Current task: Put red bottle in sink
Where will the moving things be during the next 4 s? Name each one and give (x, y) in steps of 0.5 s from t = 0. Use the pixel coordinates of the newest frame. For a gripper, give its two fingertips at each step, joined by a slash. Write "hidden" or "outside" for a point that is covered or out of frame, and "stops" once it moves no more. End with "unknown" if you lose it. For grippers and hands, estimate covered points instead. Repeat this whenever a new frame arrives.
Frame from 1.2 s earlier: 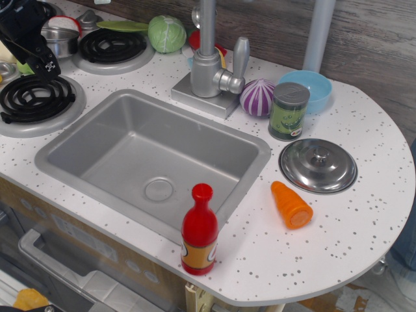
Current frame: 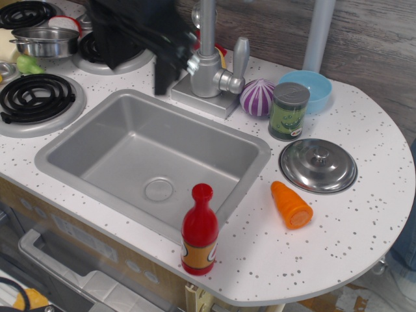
red bottle: (200, 233) (200, 233) (200, 233) (200, 233) (200, 233) (190, 220) (158, 177) (134, 148) (137, 149)
black gripper: (113, 69)/(160, 94) (135, 111)/(182, 138) (158, 154)/(204, 183) (169, 185)/(211, 212) (174, 209)/(208, 230) (177, 199)/(196, 211) (148, 155)/(163, 166) (124, 129)/(136, 138) (126, 133)/(136, 142)

